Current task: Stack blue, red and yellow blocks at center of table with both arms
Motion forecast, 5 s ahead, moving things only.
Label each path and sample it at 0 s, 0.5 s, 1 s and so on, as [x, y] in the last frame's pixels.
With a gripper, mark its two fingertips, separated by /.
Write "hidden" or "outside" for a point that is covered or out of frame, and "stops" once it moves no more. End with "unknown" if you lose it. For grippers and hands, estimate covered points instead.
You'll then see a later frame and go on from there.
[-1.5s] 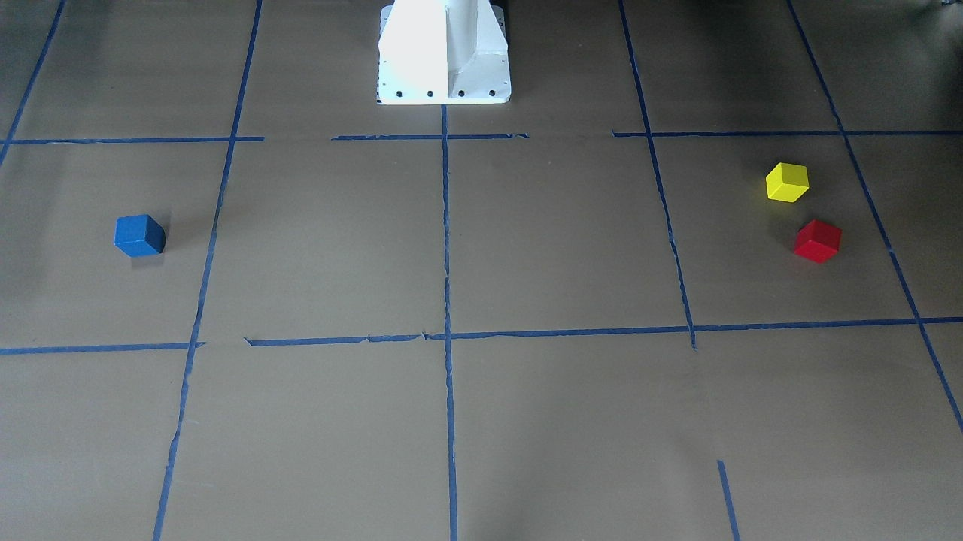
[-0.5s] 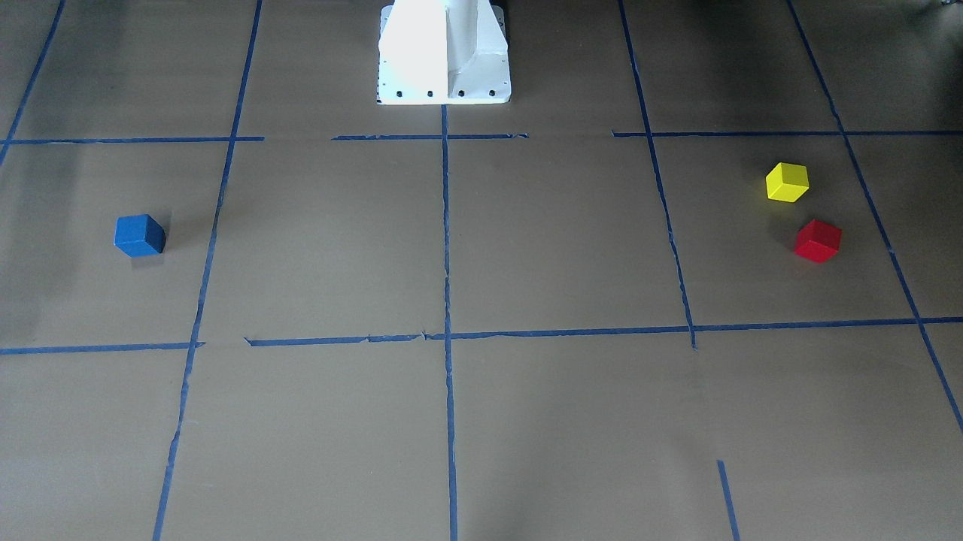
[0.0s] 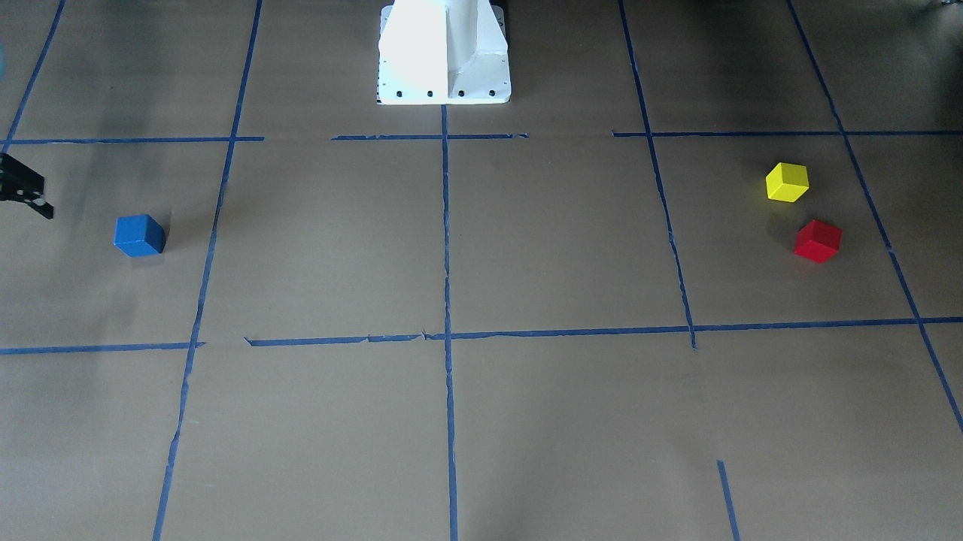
blue block: [140, 236] [140, 236] [140, 236] [173, 240] [208, 244] [242, 247] [304, 251] [369, 253] [434, 256] [449, 256] [451, 255]
robot's right gripper: [50, 216]/outside [135, 233]/[81, 243] [161, 235]/[108, 242] [173, 232]/[123, 239] [171, 237]/[141, 242] [251, 247]/[220, 251] [396, 252]/[364, 256] [459, 253]/[428, 254] [462, 256]/[431, 255] [479, 255]/[426, 255] [402, 296]/[340, 300]

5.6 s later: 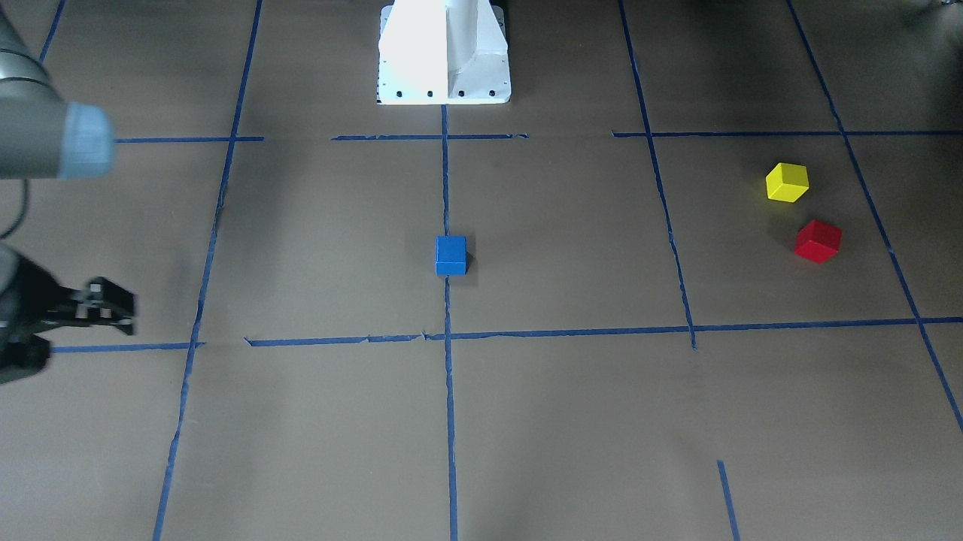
red block: [817, 240] [817, 240] [817, 240] [817, 240] [817, 240] [817, 240] [817, 240] [811, 242] [775, 253] [739, 264] [662, 266]
robot's left gripper: outside outside outside/[951, 201] [916, 226]/[864, 203] [863, 222]/[815, 200] [854, 228]/[806, 209] [842, 244]/[795, 226] [827, 248]/[781, 231] [805, 254]/[777, 243] [779, 276]/[750, 265] [661, 282]/[632, 275]
robot's right gripper: [125, 326]/[50, 348] outside outside stops

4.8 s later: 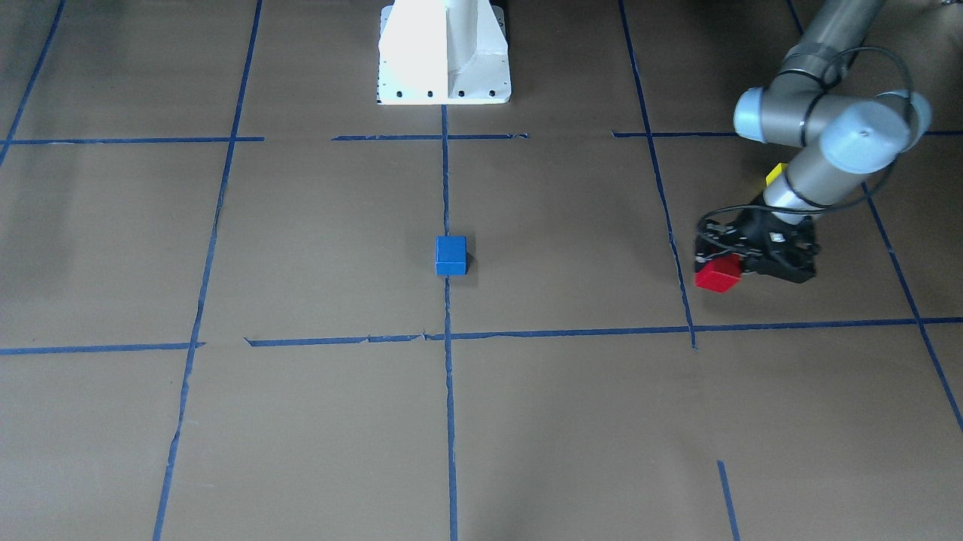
red block: [719, 270] [589, 261] [496, 242] [442, 226] [444, 230] [447, 233] stops
robot's left gripper: [719, 282]/[690, 274] [592, 276]/[562, 272] [484, 237]/[452, 236] [449, 235]/[417, 235] [455, 244]/[423, 243] [458, 246]/[426, 245] [460, 246]/[424, 245] [478, 252]/[422, 249] [583, 251]/[525, 237] [753, 220]/[700, 200] [823, 187]/[774, 172]

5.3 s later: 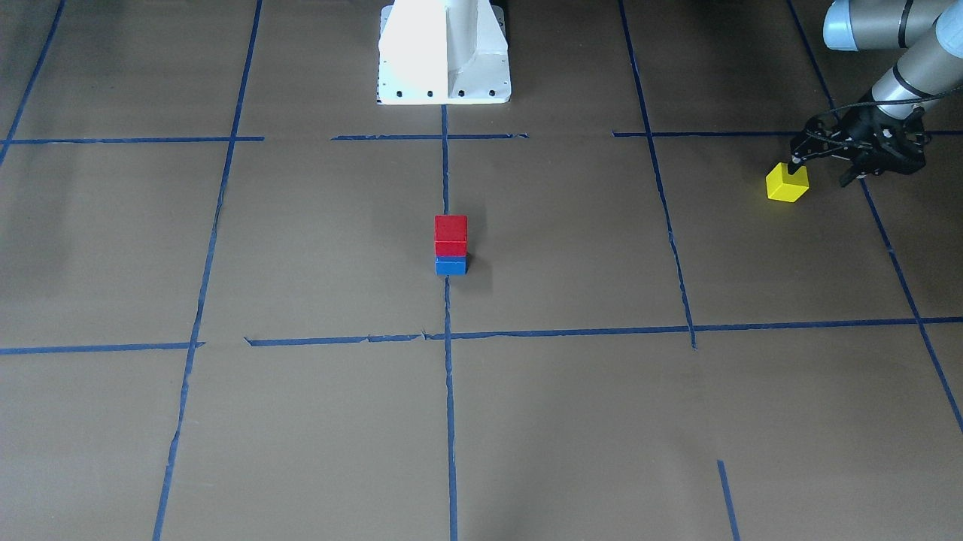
yellow block: [787, 182] [787, 182] [787, 182] [786, 182] [783, 183] [735, 195] [665, 205] [521, 199] [484, 205] [468, 214] [452, 222]
robot's left gripper: [828, 188]/[782, 177] [829, 190]/[783, 184] [808, 186]/[764, 180] [798, 186]/[755, 180] [781, 188]/[749, 182] [753, 195]/[727, 188] [667, 208]/[637, 201] [528, 195]/[493, 190] [470, 211]/[436, 208] [458, 222]/[424, 219] [458, 225]/[424, 222]

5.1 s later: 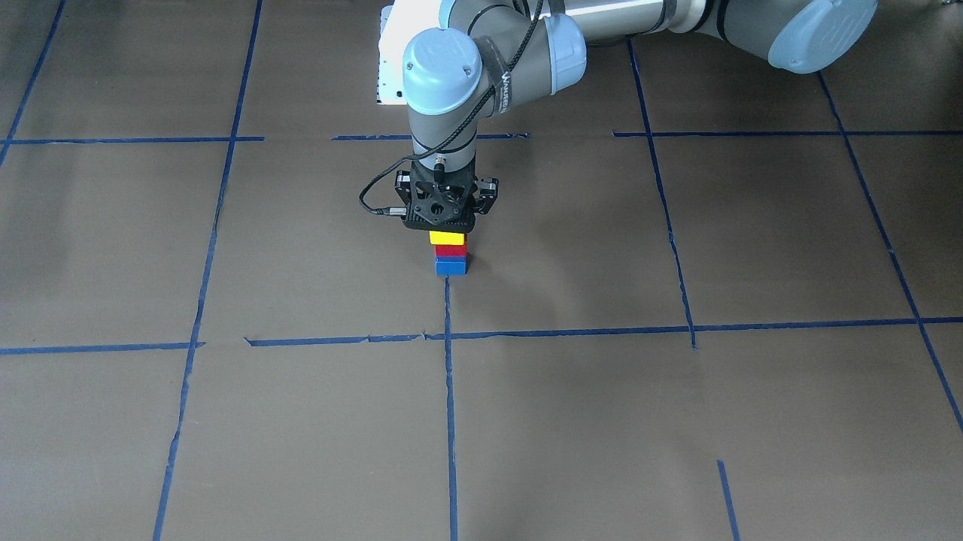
robot's left gripper: [458, 225]/[425, 222] [460, 225]/[426, 223] [466, 224]/[418, 220] [480, 222]/[419, 215] [575, 222]/[513, 208] [807, 238]/[746, 218] outside/[929, 190] outside/[954, 173] outside/[957, 173] outside/[957, 175] outside/[953, 169]

